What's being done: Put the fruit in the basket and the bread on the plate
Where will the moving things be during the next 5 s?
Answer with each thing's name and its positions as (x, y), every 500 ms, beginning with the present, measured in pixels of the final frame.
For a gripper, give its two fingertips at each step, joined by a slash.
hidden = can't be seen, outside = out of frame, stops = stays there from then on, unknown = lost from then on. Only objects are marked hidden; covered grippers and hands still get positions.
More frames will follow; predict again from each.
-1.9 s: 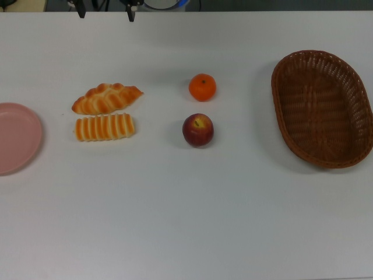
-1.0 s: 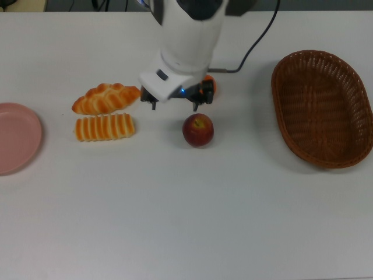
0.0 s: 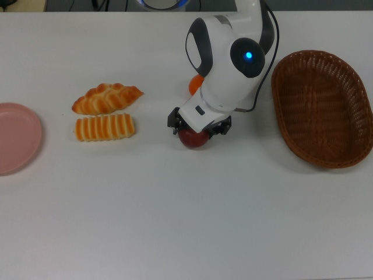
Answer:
red apple: (194, 132) (208, 128) (273, 94) (319, 71) (333, 82) (330, 89) stops
gripper: (175, 134)/(206, 138) (182, 136)/(212, 140) (247, 95)/(280, 95) (302, 73)/(332, 69) (305, 72)/(336, 69) (231, 89)/(264, 105) (137, 107)/(157, 136) (101, 128)/(112, 157) (96, 113)/(107, 141) (95, 104)/(106, 132) (98, 113)/(110, 139)

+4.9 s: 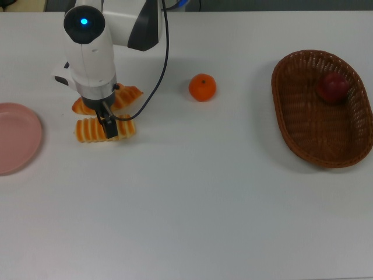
striped rectangular bread: (105, 129) (105, 129) (69, 134) (4, 121) (6, 131) (6, 140) (5, 144) stops
gripper: (97, 111)/(109, 138) (101, 126)/(110, 145) (72, 136)/(75, 145) (2, 124)/(2, 132) (2, 133)/outside outside (48, 115)/(61, 142) (116, 96)/(146, 112) (147, 74)/(180, 82) (180, 69)/(213, 71) (185, 80)/(216, 82)

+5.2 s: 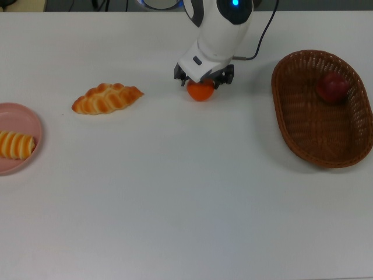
orange: (200, 87) (204, 89) (212, 86) (262, 80) (298, 96) (333, 116) stops
golden croissant: (107, 99) (107, 99) (107, 99) (107, 99) (107, 99) (107, 99) (107, 99) (107, 99) (107, 99) (107, 99) (85, 106)
gripper: (184, 86)/(214, 88) (190, 91)/(215, 95) (194, 89)/(223, 94) (243, 83)/(274, 86) (282, 90)/(314, 92) (277, 90)/(311, 97) (161, 104)/(188, 128) (113, 80)/(131, 105) (101, 89)/(117, 112) (100, 97)/(116, 119) (78, 104)/(85, 114)

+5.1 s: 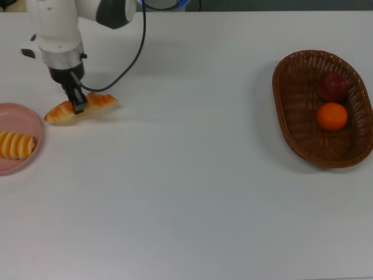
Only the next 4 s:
golden croissant: (80, 107) (45, 108) (9, 117) (13, 120) (13, 120) stops
gripper: (73, 107)/(78, 115) (41, 109)/(43, 114) (5, 117)/(5, 122) (4, 114)/(5, 133) (25, 107)/(37, 132) (109, 55)/(145, 65) (90, 27)/(131, 31) (80, 29)/(122, 33) (80, 29)/(121, 33)

